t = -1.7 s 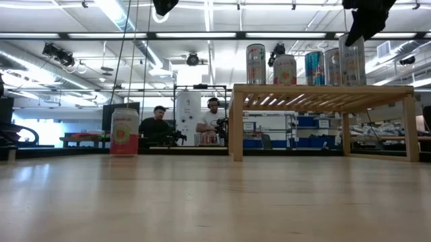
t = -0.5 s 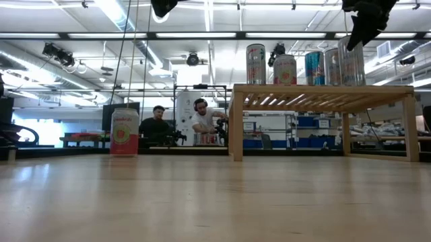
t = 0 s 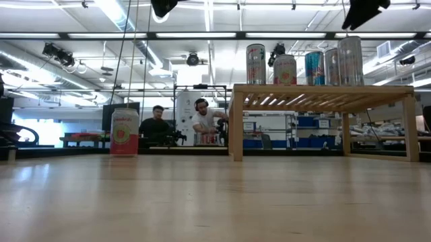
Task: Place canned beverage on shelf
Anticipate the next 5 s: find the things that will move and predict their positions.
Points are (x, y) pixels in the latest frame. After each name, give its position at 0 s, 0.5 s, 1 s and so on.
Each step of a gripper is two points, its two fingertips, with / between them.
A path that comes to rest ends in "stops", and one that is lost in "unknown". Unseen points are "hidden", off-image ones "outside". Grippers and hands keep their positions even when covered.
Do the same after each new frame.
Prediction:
robot's right gripper: (341, 29)/(350, 31) (343, 27)/(353, 30) (347, 30)/(367, 37) (345, 30)/(367, 36) (344, 36)/(366, 39) (334, 40)/(355, 43) (338, 46)/(359, 47) (338, 46)/(356, 47) (339, 44)/(351, 46) (339, 40)/(345, 43) (341, 41)/(345, 44)

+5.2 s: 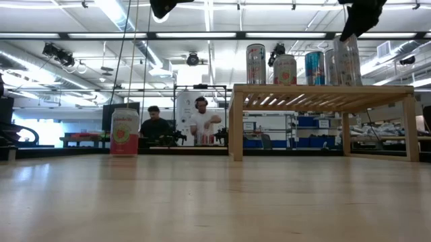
robot's right gripper: (339, 40)/(343, 44) (341, 41)/(345, 46) (341, 42)/(345, 47) (339, 40)/(343, 44) (336, 28)/(344, 32) outside/(356, 10) outside outside outside outside outside

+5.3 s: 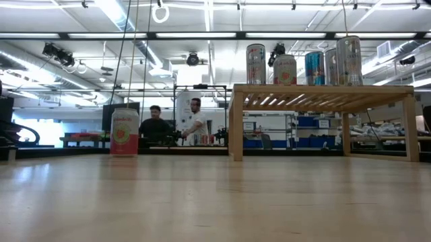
robot's right gripper: outside outside outside/(427, 5) outside outside outside/(355, 6) (362, 2)/(359, 21) (358, 3)/(355, 19) outside outside outside/(372, 13)

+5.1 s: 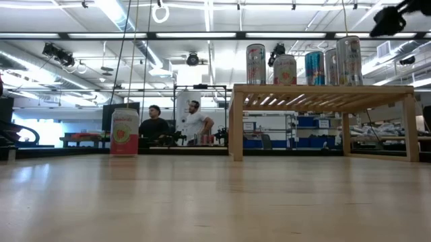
tall blue and silver can: hidden hidden hidden hidden hidden hidden hidden hidden hidden (410, 37) (335, 17)
robot's right gripper: (409, 9)/(371, 36) outside/(394, 47) outside/(408, 33) outside/(430, 36) outside outside outside outside outside outside/(397, 33) outside/(338, 6)

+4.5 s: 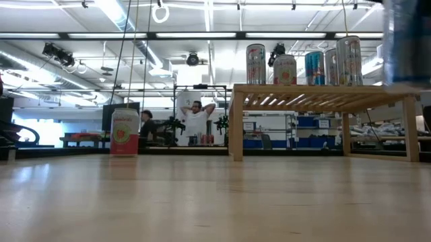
tall blue and silver can: (410, 37) (335, 17) (331, 30) (328, 41) (329, 50) (332, 56) (331, 59) stops
robot's right gripper: outside/(397, 33) outside/(338, 6) (333, 16)/(329, 24) (328, 30)/(329, 37) (328, 39)/(330, 47) (330, 44)/(332, 52) (329, 47)/(331, 53) (328, 48)/(331, 53) (322, 31)/(326, 38) (325, 9)/(329, 23) (339, 4)/(340, 13)

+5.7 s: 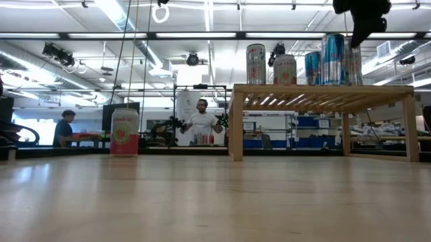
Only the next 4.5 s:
robot's right gripper: (353, 46)/(353, 46) (348, 54)/(348, 54) (342, 58)/(342, 58) (337, 63)/(337, 63) (346, 56)/(346, 56) (354, 43)/(354, 43) (351, 33)/(351, 33) (339, 53)/(339, 53) (334, 56)/(334, 56) (330, 63)/(330, 63)

